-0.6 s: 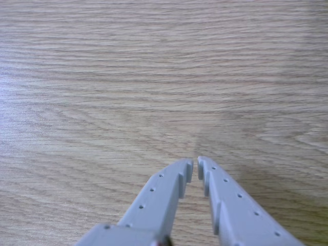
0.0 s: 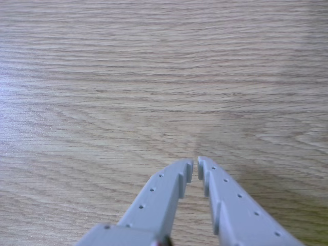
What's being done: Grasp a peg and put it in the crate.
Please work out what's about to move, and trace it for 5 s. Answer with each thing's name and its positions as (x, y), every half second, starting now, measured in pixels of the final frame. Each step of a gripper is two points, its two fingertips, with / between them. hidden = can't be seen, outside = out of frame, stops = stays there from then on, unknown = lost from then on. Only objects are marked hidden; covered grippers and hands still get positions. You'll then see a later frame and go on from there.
blue clothes peg: hidden hidden hidden (212, 152) (196, 151) (185, 148) (188, 151) (181, 158) (184, 159) (187, 161) (189, 161)
grey gripper: (191, 161)/(200, 158) (191, 161)/(200, 158) (191, 161)/(200, 158) (179, 160)/(200, 158) (149, 159)/(200, 159) (131, 159)/(200, 159) (131, 158)/(201, 159) (136, 157)/(201, 159) (153, 158)/(201, 159) (171, 158)/(201, 158) (177, 158)/(201, 158)

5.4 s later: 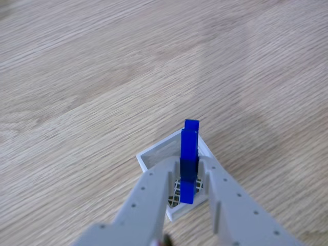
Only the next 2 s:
blue clothes peg: (189, 161) (189, 162) (190, 188) (266, 110) (327, 48)
grey gripper: (177, 158)/(201, 158) (177, 158)/(201, 158) (156, 157)/(200, 158) (175, 159)/(200, 158) (190, 161)/(200, 158)

